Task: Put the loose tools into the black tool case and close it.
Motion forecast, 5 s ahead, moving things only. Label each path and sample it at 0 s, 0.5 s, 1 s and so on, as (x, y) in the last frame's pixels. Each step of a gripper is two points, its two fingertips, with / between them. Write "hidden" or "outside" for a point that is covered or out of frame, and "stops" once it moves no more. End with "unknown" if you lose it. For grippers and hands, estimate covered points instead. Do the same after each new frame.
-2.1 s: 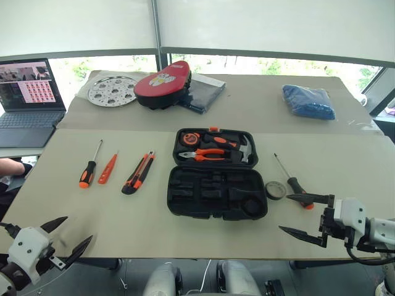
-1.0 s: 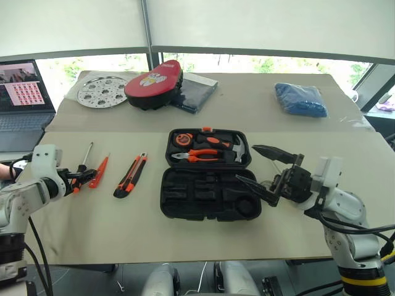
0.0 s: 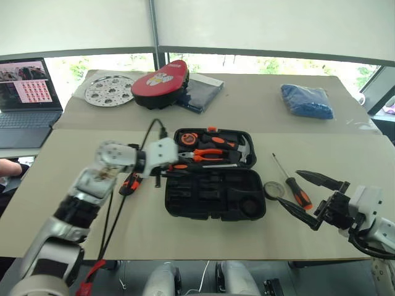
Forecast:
black and orange screwdriver: (199, 166) (202, 174) (203, 176) stops
black and orange screwdriver: (296, 186) (296, 186) (296, 186) (296, 186) (296, 186) (296, 186) (300, 183) (274, 180) (236, 178) (231, 182) (229, 183)
left gripper: (199, 165)/(193, 173) (203, 173)/(198, 178) (208, 166)/(207, 178) (208, 173)/(205, 177) (200, 174)/(199, 184) (157, 175)/(160, 206) (167, 172)/(171, 206) (163, 176)/(169, 210) (153, 184)/(160, 215) (153, 184)/(162, 215) (153, 181)/(162, 212)
right gripper: (295, 171)/(276, 197) (293, 172)/(272, 197) (296, 176)/(274, 200) (305, 176)/(281, 198) (314, 182)/(289, 201) (330, 204)/(303, 215) (311, 186)/(296, 194) (280, 182)/(276, 189) (241, 177)/(242, 186) (239, 179)/(241, 189) (230, 176)/(230, 184)

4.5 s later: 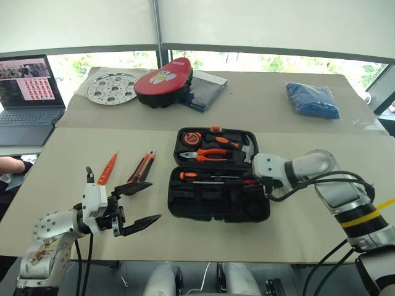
orange voltage tester pen: (108, 168) (108, 168) (108, 168) (108, 168) (108, 168) (107, 169) (102, 171) (142, 179) (182, 186) (198, 189) (198, 189)
left gripper: (153, 184)/(162, 215) (153, 181)/(162, 212) (152, 179)/(162, 210) (116, 186)/(132, 209) (78, 191)/(101, 205) (56, 186)/(78, 186) (107, 166)/(109, 168) (143, 175)/(143, 179) (179, 184)/(177, 189) (198, 184)/(195, 192) (208, 174)/(206, 186)
right gripper: (239, 179)/(241, 189) (230, 176)/(230, 184) (222, 174)/(219, 179) (234, 166)/(229, 179) (249, 159)/(241, 179) (261, 151)/(250, 182) (237, 146)/(228, 186) (257, 159)/(248, 195) (277, 172)/(267, 205) (282, 177)/(273, 209) (279, 178)/(270, 209)

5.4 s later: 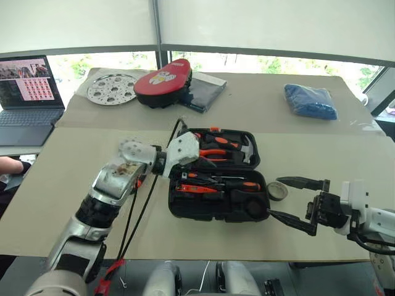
orange and black utility knife: (139, 173) (139, 173) (139, 173) (139, 173) (139, 173) (139, 173) (152, 173) (186, 185) (208, 206) stops
left gripper: (217, 166)/(214, 182) (209, 180)/(206, 186) (204, 186)/(201, 189) (165, 184)/(170, 192) (98, 181)/(118, 194) (104, 180)/(125, 188) (149, 170)/(159, 179) (182, 182)/(183, 195) (204, 202)/(202, 214) (207, 201)/(205, 211) (216, 200)/(212, 204)
right gripper: (276, 179)/(267, 210) (274, 175)/(264, 206) (272, 173)/(261, 203) (273, 172)/(262, 202) (272, 169)/(263, 200) (265, 164)/(255, 197) (268, 171)/(259, 204) (278, 187)/(272, 222) (286, 196)/(279, 228) (285, 194)/(279, 226) (285, 191)/(277, 222)

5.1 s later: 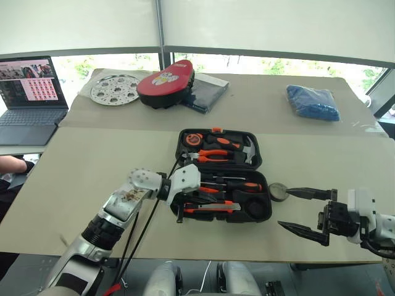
roll of black tape: (276, 191) (276, 191) (276, 191) (277, 191) (285, 191) (264, 199) (263, 203) (263, 203) (259, 207) (256, 207) (255, 209)
left gripper: (217, 199)/(214, 202) (213, 194)/(210, 199) (194, 174)/(194, 190) (153, 172)/(157, 205) (177, 174)/(178, 211) (178, 189)/(175, 228) (177, 191)/(175, 230) (176, 192)/(175, 230) (172, 188)/(174, 224) (172, 178)/(174, 200) (175, 171)/(173, 175)
right gripper: (285, 191)/(277, 221) (288, 195)/(280, 225) (305, 193)/(294, 221) (297, 182)/(288, 206) (283, 193)/(278, 200) (260, 203)/(257, 212) (259, 205)/(259, 222) (257, 202)/(262, 229) (261, 194)/(265, 224) (260, 180)/(262, 199) (255, 171)/(258, 175)

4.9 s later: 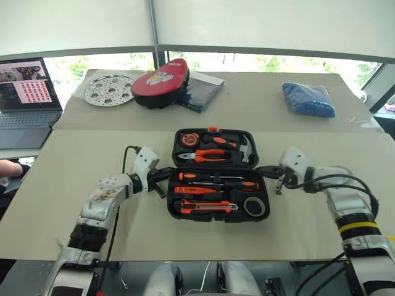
black and orange screwdriver: (205, 176) (207, 187) (206, 187) (206, 187) (206, 187) (206, 187) hidden hidden hidden hidden hidden
black and orange screwdriver: (231, 186) (233, 197) (231, 195) (231, 195) (231, 195) (231, 194) hidden hidden hidden hidden hidden
orange voltage tester pen: (199, 190) (198, 203) (197, 202) (197, 202) (197, 202) (197, 202) hidden hidden hidden hidden hidden
orange and black utility knife: (208, 207) (209, 221) (207, 220) (207, 220) (207, 220) (209, 219) hidden hidden hidden hidden hidden
roll of black tape: (254, 207) (259, 220) (257, 218) (257, 218) (257, 218) (258, 215) hidden hidden hidden hidden hidden
black tool case with orange latch: (219, 176) (220, 187) (218, 186) (218, 186) (219, 184) (220, 178) (219, 201) (219, 205) (213, 200) (209, 189) (212, 183)
left gripper: (175, 169)/(174, 173) (173, 181)/(171, 185) (150, 159)/(167, 169) (178, 159)/(180, 164) (184, 159)/(179, 169) (173, 160)/(170, 166) (160, 183)/(163, 196) (156, 187)/(158, 197) (161, 185)/(161, 191) (164, 178)/(163, 181) (171, 158)/(170, 161)
right gripper: (254, 169)/(257, 173) (260, 179)/(262, 183) (282, 155)/(266, 168) (256, 158)/(252, 164) (254, 159)/(251, 164) (258, 158)/(259, 161) (280, 171)/(273, 187) (277, 189)/(269, 204) (252, 206)/(249, 212) (243, 204)/(243, 207) (256, 206)/(256, 208)

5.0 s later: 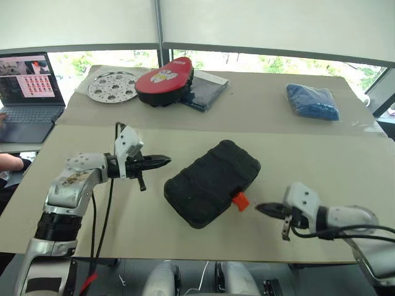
left gripper: (171, 158)/(170, 161) (202, 173)/(201, 175) (203, 173)/(202, 176) (206, 176)/(205, 179) (205, 176)/(204, 179) (204, 176)/(202, 179) stops
right gripper: (256, 206)/(256, 208) (244, 208)/(245, 211) (238, 203)/(238, 206) (251, 205)/(252, 207) (244, 199)/(245, 201) (237, 202)/(238, 204) (234, 195)/(235, 198) (237, 196)/(233, 203) (238, 195)/(228, 207) (238, 197)/(229, 207) (239, 199)/(231, 208)

